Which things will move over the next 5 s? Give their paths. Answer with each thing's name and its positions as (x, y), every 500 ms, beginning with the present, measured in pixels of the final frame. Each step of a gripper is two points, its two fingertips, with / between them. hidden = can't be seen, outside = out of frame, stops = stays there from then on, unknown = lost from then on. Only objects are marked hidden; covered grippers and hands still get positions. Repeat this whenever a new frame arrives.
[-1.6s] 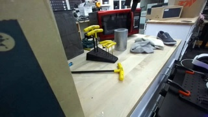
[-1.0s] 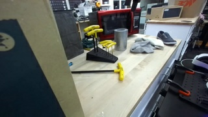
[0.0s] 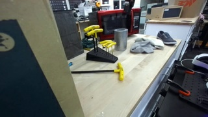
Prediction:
gripper: (128, 14)/(125, 12) (117, 12)/(115, 10) (117, 11)/(115, 10) (117, 11)/(115, 10) (117, 12)/(116, 11) (114, 14)/(115, 14) (112, 15)/(113, 15) (109, 17)/(110, 18) (101, 17)/(103, 19) (92, 21)/(96, 22) (90, 25)/(95, 27)

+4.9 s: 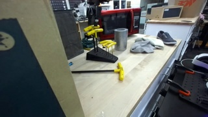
gripper: (90, 25)/(95, 27) (90, 25)/(92, 25) (90, 25)/(93, 26) (89, 21)/(97, 22) stops

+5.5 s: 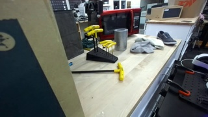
gripper: (89, 21)/(97, 22) (89, 21)/(97, 22) (89, 21)/(97, 22) (89, 21)/(97, 22) (89, 21)/(97, 22) (89, 22)/(97, 23) (87, 23)/(95, 24) (84, 26)/(92, 27) (88, 28)/(92, 28) (89, 28)/(92, 28) (89, 25)/(91, 25)

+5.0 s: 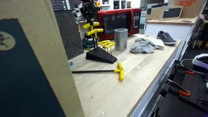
large yellow T-handle hex key: (93, 33) (93, 24) (95, 18) (98, 13) (100, 7) (101, 7) (119, 4) (144, 17) (157, 22) (153, 27) (148, 31)
gripper: (89, 25)/(91, 25) (90, 16)/(92, 16) (94, 2)/(96, 3) outside outside outside outside (137, 9)/(140, 6) (149, 17)/(152, 14) (147, 22)/(149, 20) (142, 28)/(143, 27)

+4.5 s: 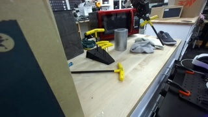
large yellow T-handle hex key: (153, 28) (147, 31) (142, 35) (140, 38) (139, 44) (138, 48) stops
gripper: (146, 22)/(148, 21) (142, 28)/(143, 27) (137, 29)/(138, 28) (137, 29)/(138, 28) (140, 22)/(143, 20) (138, 13)/(143, 10) (122, 9)/(127, 9) (104, 6)/(111, 7) (91, 8)/(100, 9) (88, 13)/(97, 13) (89, 20)/(98, 20)

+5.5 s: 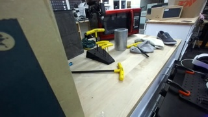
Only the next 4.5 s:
medium yellow T-handle hex key: (96, 38) (96, 38) (96, 37) (95, 37) (93, 36) (91, 30) (89, 28) (87, 30) (85, 34) (88, 37)
gripper: (92, 25)/(101, 24) (91, 31)/(100, 30) (91, 33)/(97, 33) (93, 31)/(95, 31) (91, 29)/(93, 29) (89, 23)/(91, 23) (91, 13)/(94, 13) (89, 18)/(91, 18) (83, 26)/(85, 26) (87, 30)/(90, 30)

